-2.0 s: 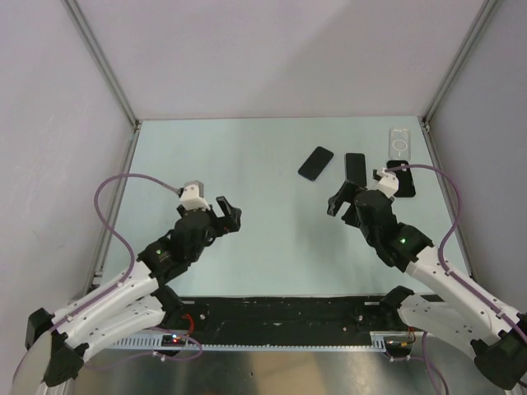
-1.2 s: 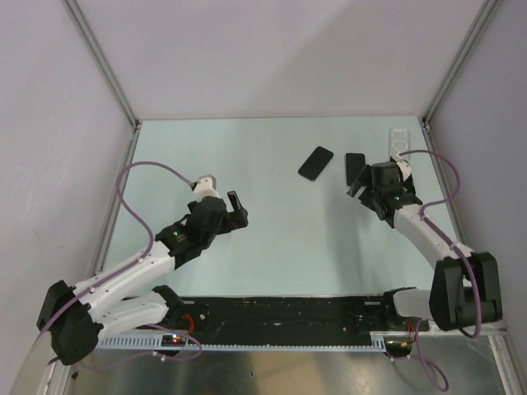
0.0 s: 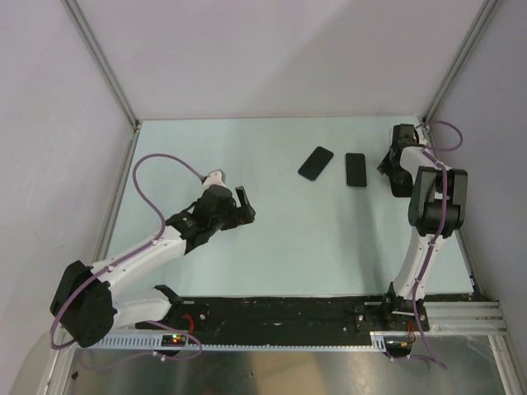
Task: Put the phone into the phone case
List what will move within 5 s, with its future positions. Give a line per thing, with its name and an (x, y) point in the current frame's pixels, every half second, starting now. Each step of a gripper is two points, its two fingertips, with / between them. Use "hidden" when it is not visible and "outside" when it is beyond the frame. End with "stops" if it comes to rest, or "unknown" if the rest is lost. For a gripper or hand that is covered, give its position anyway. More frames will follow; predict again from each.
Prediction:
black phone case: (401, 179) (401, 180) (392, 198) (313, 200) (286, 218) (274, 225) stops
black phone with silver edge: (356, 170) (356, 170) (356, 170) (356, 170) (356, 170) (356, 170) (356, 170) (356, 170) (355, 170) (347, 179) (323, 202)
robot's left gripper: (227, 218)/(253, 211) (228, 218)/(253, 211) (228, 217)/(253, 209) (210, 221)/(231, 207) (204, 228)/(225, 213) (207, 229)/(227, 214) (210, 227)/(230, 212) (214, 223)/(233, 209) (216, 223)/(235, 208) (215, 225)/(235, 209) (225, 228)/(246, 213)
robot's right gripper: (385, 174)/(395, 180) (390, 180)/(392, 182) (386, 190)/(386, 190) (299, 200)/(299, 200) (256, 227)/(279, 219) (326, 165)/(352, 169) (341, 170)/(366, 174) (347, 174)/(371, 177) (348, 176)/(366, 178) (341, 183)/(359, 185) (312, 213)/(330, 213)

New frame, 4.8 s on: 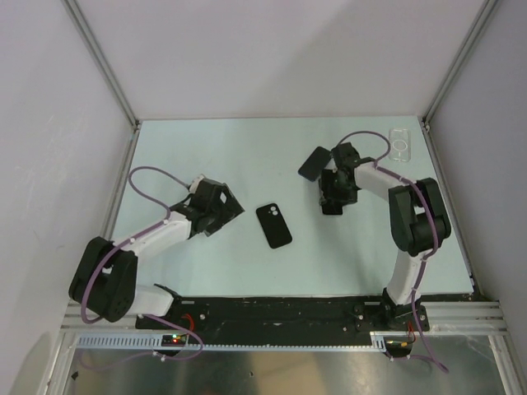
black phone with silver edge: (331, 197) (306, 211) (286, 221) (278, 225) stops
robot's left gripper: (221, 225)/(242, 210) (227, 229)/(249, 215) (227, 231)/(248, 217) (227, 231)/(249, 217) (227, 232)/(249, 218) (228, 232)/(249, 218) (232, 233)/(252, 220) (241, 235)/(255, 226) (251, 227)/(260, 222) (258, 224)/(264, 220) (261, 221)/(264, 219)
robot's right gripper: (322, 204)/(340, 204) (297, 223)/(314, 222) (282, 230)/(299, 227) (272, 235)/(290, 231) (271, 233)/(289, 229) (269, 231)/(291, 226) (270, 217)/(292, 214) (279, 205)/(291, 205) (280, 208)/(289, 208) stops

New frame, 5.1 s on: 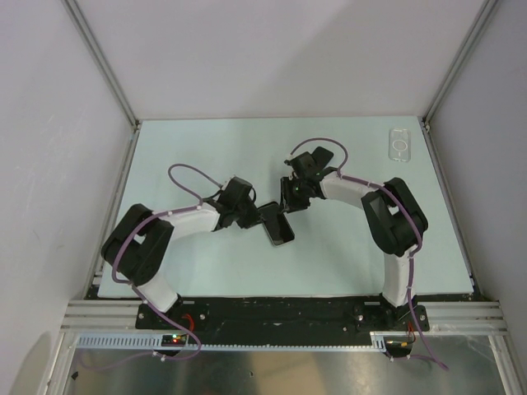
robot's left gripper: (262, 221)/(264, 219) (263, 219)/(263, 219) (263, 220)/(263, 220) (262, 219)/(262, 219) (257, 216)/(257, 215) (256, 187)/(259, 186) (262, 199)/(264, 198) (264, 204)/(264, 204) (261, 213)/(261, 213) (264, 224)/(264, 224) (245, 197)/(245, 197)
robot's right gripper: (280, 211)/(287, 211) (279, 211)/(286, 211) (277, 212)/(284, 212) (277, 213)/(284, 212) (278, 211)/(288, 210) (288, 218)/(297, 217) (291, 248)/(296, 247) (290, 245)/(294, 245) (295, 232)/(299, 233) (301, 218)/(305, 218) (303, 229)/(307, 229)

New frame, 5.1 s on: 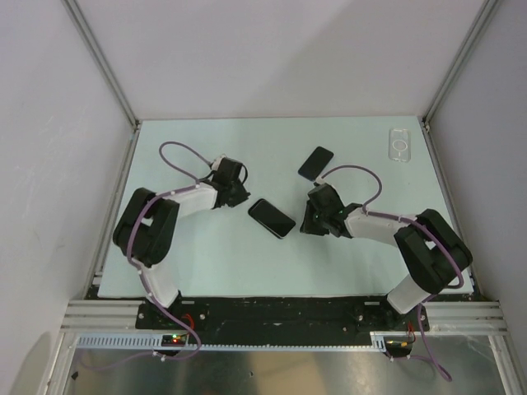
black phone case: (272, 218) (271, 217) (277, 216) (282, 222) (285, 225) stops
black phone with silver edge: (273, 218) (272, 217) (279, 216) (284, 222) (287, 225) stops
robot's left gripper: (246, 199)/(246, 198) (253, 203)/(253, 203) (254, 210)/(254, 210) (257, 223)/(257, 223) (260, 226)/(260, 226) stops
robot's right gripper: (301, 229)/(305, 230) (294, 229)/(297, 229) (301, 220)/(304, 221) (309, 216)/(313, 217) (315, 214)/(322, 216) (307, 222)/(317, 223) (306, 224)/(312, 224) stops

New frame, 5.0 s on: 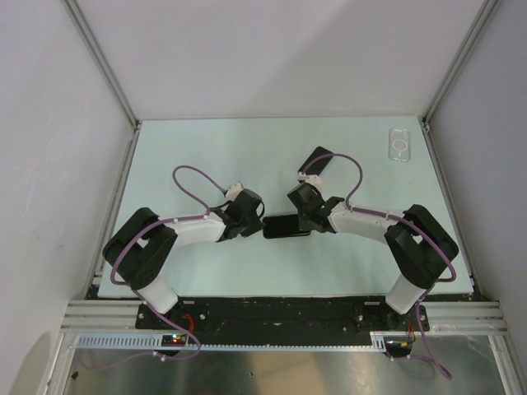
robot's left gripper: (262, 227)/(262, 227) (262, 227)/(262, 227) (262, 229)/(262, 229) (276, 250)/(276, 250) (277, 240)/(277, 240) (267, 228)/(267, 228) (261, 214)/(261, 214) (271, 229)/(271, 229) (279, 235)/(279, 235) stops
robot's right gripper: (304, 226)/(308, 226) (297, 225)/(309, 224) (291, 204)/(305, 204) (293, 208)/(302, 207) (295, 214)/(302, 213) (294, 226)/(301, 226) (296, 237)/(303, 237) (299, 242)/(302, 242) (300, 241)/(301, 241) (301, 243)/(301, 243) (295, 242)/(303, 240)

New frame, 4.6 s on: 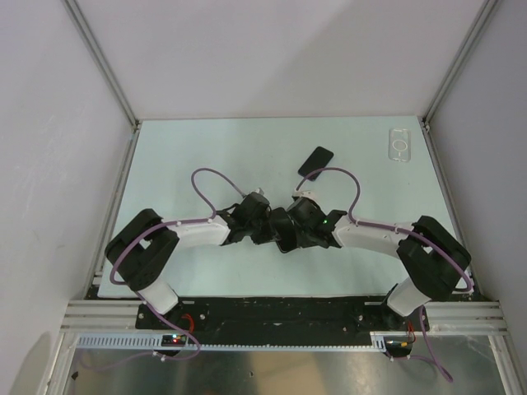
black phone with silver edge: (283, 230) (283, 230) (283, 230) (283, 230) (283, 230) (283, 230) (283, 230) (283, 230) (283, 230) (283, 230) (275, 223)
robot's left gripper: (279, 238)/(279, 238) (277, 236)/(277, 236) (266, 228)/(266, 228) (263, 228)/(263, 228) (263, 227)/(263, 227) (263, 227)/(263, 227) (263, 227)/(263, 227) (262, 226)/(262, 226) (240, 225)/(256, 216) (234, 225)/(253, 214) (225, 221)/(244, 209)
robot's right gripper: (301, 243)/(301, 243) (295, 241)/(302, 239) (282, 243)/(284, 242) (280, 246)/(281, 245) (288, 237)/(290, 236) (297, 239)/(298, 239) (297, 240)/(297, 240) (285, 238)/(300, 235) (274, 231)/(296, 219) (271, 234)/(292, 221) (274, 229)/(289, 223)

